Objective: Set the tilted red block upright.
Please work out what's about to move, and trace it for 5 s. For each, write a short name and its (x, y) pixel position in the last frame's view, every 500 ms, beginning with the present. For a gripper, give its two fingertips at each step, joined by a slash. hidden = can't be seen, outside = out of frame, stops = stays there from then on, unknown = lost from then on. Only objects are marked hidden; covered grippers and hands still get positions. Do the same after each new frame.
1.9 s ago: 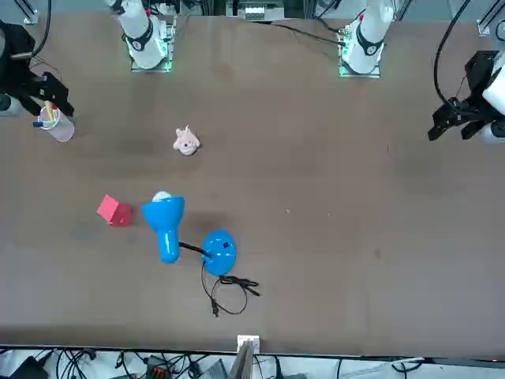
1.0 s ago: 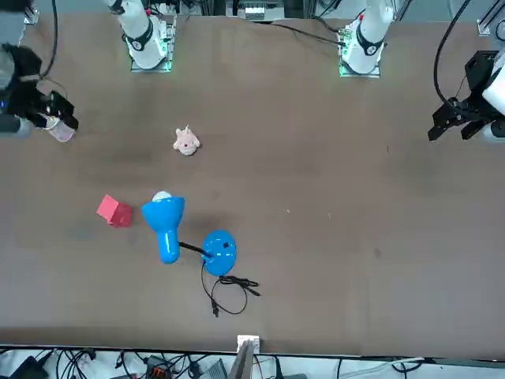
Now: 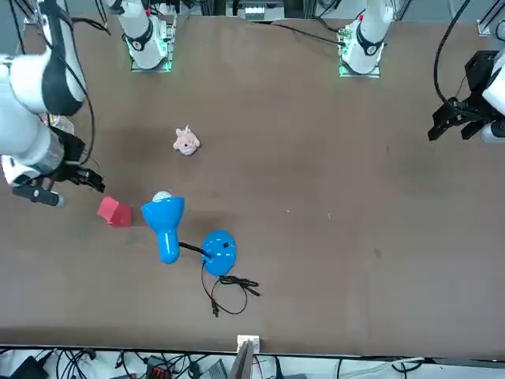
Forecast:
left gripper: (103, 191)/(78, 183) (110, 205)/(91, 196) (114, 212)/(97, 204) (116, 213)/(100, 205) (118, 214)/(102, 207) (119, 215)/(103, 208) (120, 216)/(104, 208) (122, 216)/(107, 208) (121, 217)/(107, 208) (114, 212)/(102, 204) (114, 205)/(110, 195)

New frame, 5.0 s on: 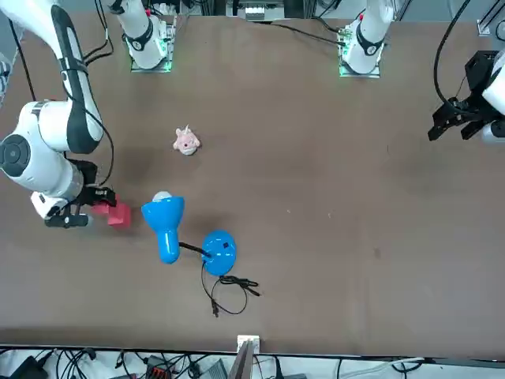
red block: (103, 204) (104, 212) (108, 211) stops

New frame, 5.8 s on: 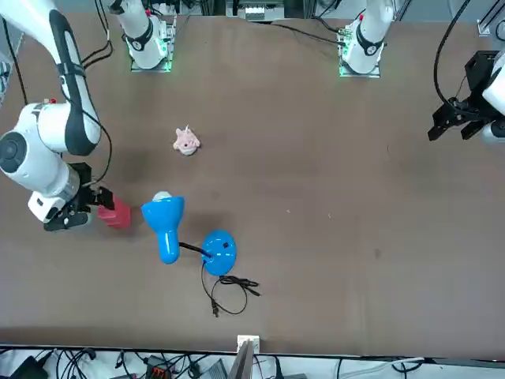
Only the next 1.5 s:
left gripper: (113, 208)/(107, 194) (99, 204)/(90, 187) (79, 178)/(54, 174) (68, 143)/(35, 146)

